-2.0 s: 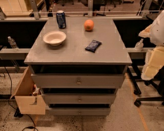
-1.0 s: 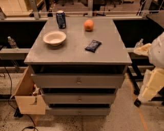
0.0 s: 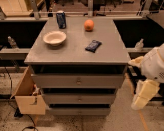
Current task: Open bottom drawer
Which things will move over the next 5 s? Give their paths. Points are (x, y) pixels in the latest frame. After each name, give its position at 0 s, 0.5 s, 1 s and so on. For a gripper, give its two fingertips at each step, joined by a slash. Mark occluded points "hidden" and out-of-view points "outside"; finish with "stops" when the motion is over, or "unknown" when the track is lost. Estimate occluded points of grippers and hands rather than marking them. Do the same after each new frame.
robot gripper: (129, 63)/(135, 108) (121, 73)/(126, 115) (114, 84)/(116, 122) (107, 92)/(110, 127) (104, 95)/(108, 129) (102, 98)/(105, 129) (100, 100)/(99, 130) (100, 100)/(99, 130) (98, 101)/(96, 129) (96, 102)/(93, 129) (97, 103)/(92, 129)

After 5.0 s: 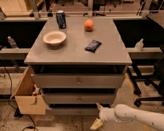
robot gripper: (97, 103)/(92, 129) (94, 104)/(89, 129) (93, 104)/(88, 129) (92, 105)/(87, 128) (92, 105)/(86, 128) (91, 105)/(86, 127) (91, 105)/(85, 126) (91, 104)/(85, 124) (91, 104)/(85, 124) (90, 104)/(84, 119) (89, 105)/(85, 114)

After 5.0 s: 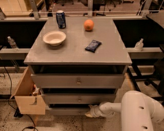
robot gripper: (89, 105)/(85, 114) (89, 106)/(86, 113) (89, 106)/(86, 113) (89, 106)/(86, 113) (89, 106)/(86, 113) (89, 106)/(86, 113) (89, 106)/(86, 113) (89, 106)/(86, 115) (91, 105)/(85, 120) (91, 104)/(84, 124) (90, 104)/(84, 124)

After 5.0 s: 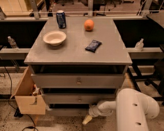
robot gripper: (90, 104)/(84, 124) (89, 104)/(84, 123) (90, 104)/(84, 125) (91, 105)/(85, 126) (92, 105)/(85, 127) (92, 106)/(85, 128) (92, 106)/(85, 128) (92, 106)/(85, 128) (92, 106)/(86, 125) (92, 107)/(87, 121) (91, 107)/(87, 117)

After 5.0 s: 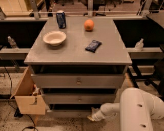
robot gripper: (91, 107)/(87, 117) (91, 108)/(88, 116) (91, 108)/(88, 116) (91, 108)/(88, 116) (91, 108)/(88, 116) (91, 108)/(88, 116) (91, 108)/(88, 116) (92, 108)/(87, 120) (92, 107)/(85, 129) (92, 107)/(85, 128) (91, 106)/(85, 127)

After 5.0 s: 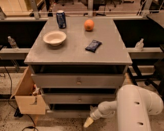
robot gripper: (91, 106)/(85, 127) (90, 105)/(85, 125) (90, 105)/(85, 123) (89, 107)/(85, 118) (88, 108)/(86, 114) stops

